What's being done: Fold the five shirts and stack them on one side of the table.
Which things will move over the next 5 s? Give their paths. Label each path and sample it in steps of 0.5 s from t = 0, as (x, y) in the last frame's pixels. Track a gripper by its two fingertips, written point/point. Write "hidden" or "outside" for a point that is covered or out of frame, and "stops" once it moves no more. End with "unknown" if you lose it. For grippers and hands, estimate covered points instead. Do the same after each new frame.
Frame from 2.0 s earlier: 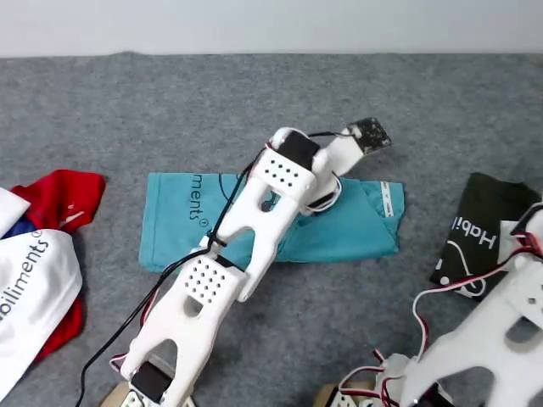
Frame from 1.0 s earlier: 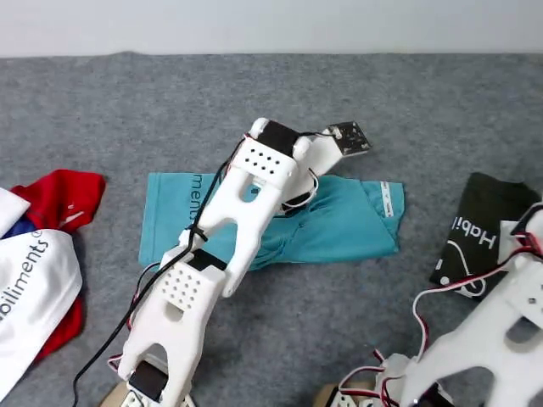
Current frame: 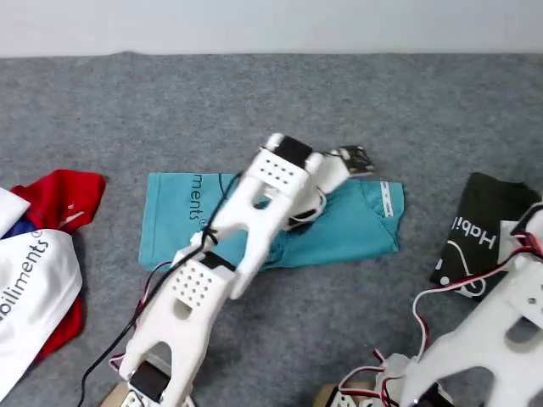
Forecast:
teal shirt: (268, 222) (268, 222) (268, 222) (268, 222) (268, 222) (268, 222) (264, 222) (253, 221) (242, 220) (246, 219) (273, 219)
left gripper: (277, 230)/(283, 233) (261, 207)/(268, 210) (272, 234)/(279, 238) (275, 230)/(282, 234) (218, 192)/(227, 195) (164, 205)/(185, 209) (132, 222)/(159, 226) (129, 221)/(147, 224) (125, 219)/(135, 222) (155, 218)/(161, 220) (239, 217)/(245, 220)
right gripper: (522, 261)/(512, 259) (522, 261)/(512, 259) (522, 261)/(512, 259) (514, 259)/(503, 257) (512, 259)/(501, 256) (507, 262)/(497, 260) (503, 265)/(493, 263) stops

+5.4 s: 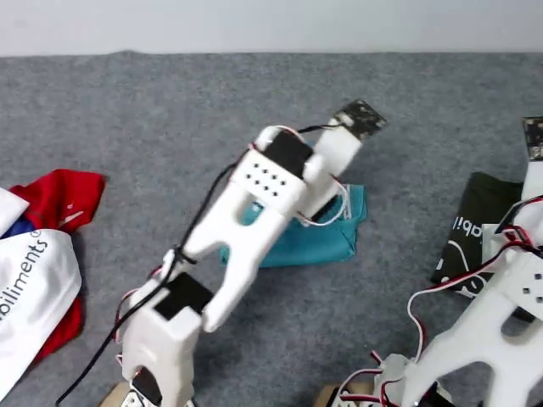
teal shirt: (294, 218) (297, 218) (297, 219) (298, 223) (299, 231) stops
left gripper: (305, 216)/(311, 220) (302, 218)/(310, 220) (268, 209)/(278, 207) (294, 247)/(302, 250) (309, 253)/(316, 256) (280, 236)/(288, 239) (227, 214)/(236, 217) (163, 204)/(173, 206) (74, 234)/(84, 232) (73, 240)/(83, 238) (75, 242)/(84, 240)
right gripper: (503, 265)/(493, 263) (503, 265)/(493, 263) (503, 265)/(493, 263) (503, 265)/(493, 263) (503, 265)/(493, 263) (497, 263)/(486, 261) (464, 254)/(453, 252) (426, 241)/(413, 240) (378, 221)/(361, 221) (371, 212)/(352, 212) (369, 212)/(355, 212)

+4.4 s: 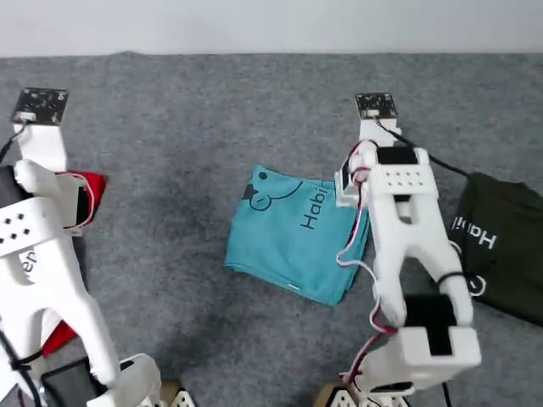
teal shirt: (300, 234) (300, 233) (300, 233) (301, 227) (303, 220) (302, 221) (303, 221) (303, 220) (310, 211) (325, 191) (327, 183)
right gripper: (372, 212)/(351, 212) (370, 212)/(354, 212) (368, 212)/(357, 212) (367, 202)/(359, 202) (367, 186)/(357, 186) (366, 189)/(353, 189) (361, 198)/(349, 198) (357, 207)/(346, 207) (357, 200)/(349, 201) (364, 170)/(359, 175) (366, 154)/(358, 159)

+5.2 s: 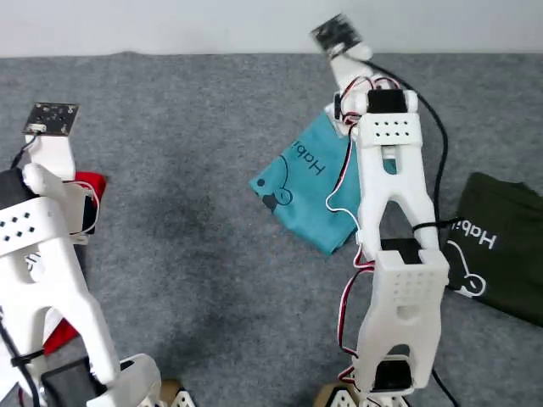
teal shirt: (327, 181) (327, 181) (327, 181) (329, 182) (331, 184) (383, 200) (447, 219) (479, 232) (489, 240) (499, 248) (499, 248)
right gripper: (367, 149)/(356, 153) (349, 155)/(329, 150) (334, 185)/(313, 181) (337, 190)/(322, 187) (340, 195)/(332, 193) (391, 209)/(384, 207) (454, 224)/(447, 222) (494, 238)/(486, 236) (517, 250)/(511, 248) (541, 263)/(535, 260) (487, 259)/(476, 255)

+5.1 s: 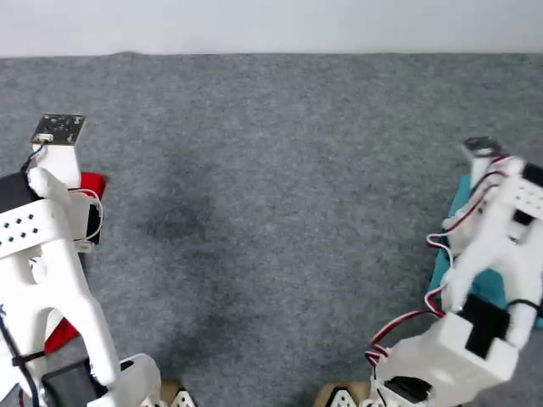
white shirt: (25, 284) (25, 284) (25, 284) (25, 284) (25, 284) (25, 284) (25, 284) (25, 284) (28, 277) (82, 228) (149, 175)
left gripper: (82, 251)/(94, 248) (82, 251)/(94, 248) (88, 249)/(100, 245) (94, 245)/(107, 241) (77, 251)/(91, 246) (24, 264)/(35, 251) outside outside outside (115, 141)/(124, 138) (145, 110)/(153, 106)
right gripper: (476, 258)/(464, 254) (472, 247)/(462, 244) (469, 234)/(459, 231) (467, 231)/(456, 229) (455, 250)/(444, 248) (438, 273)/(427, 270) (438, 273)/(427, 270) (438, 273)/(427, 270) (438, 273)/(427, 270) (436, 276)/(425, 273) (432, 287)/(421, 285)

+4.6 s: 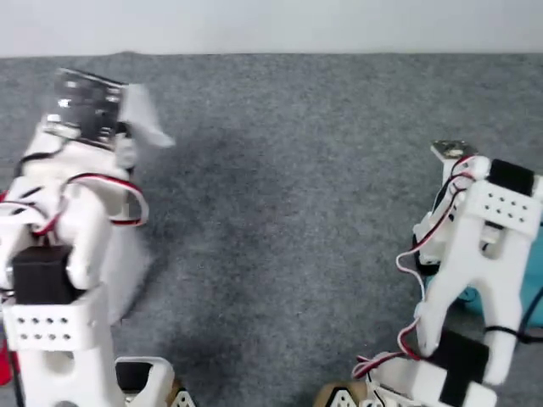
white shirt: (95, 216) (163, 165) (169, 184) (159, 220) (159, 226) (157, 227) (156, 226) (155, 235) (155, 250) (154, 257) (154, 258)
left gripper: (115, 141)/(124, 138) (152, 103)/(161, 98) (124, 170)/(134, 166) (81, 265)/(92, 261) (79, 273)/(90, 270) (79, 275)/(89, 271) (80, 276)/(90, 273) (85, 293)/(95, 288) (91, 319)/(102, 313) (68, 327)/(83, 320) (35, 339)/(51, 331)
right gripper: (436, 276)/(425, 274) (431, 289)/(419, 287) (372, 278)/(360, 280) (299, 260)/(288, 267) (249, 241)/(234, 247) (230, 235)/(220, 240) (227, 224)/(218, 229) (265, 202)/(256, 207) (328, 175)/(319, 182) (319, 190)/(307, 199) (257, 235)/(241, 242)

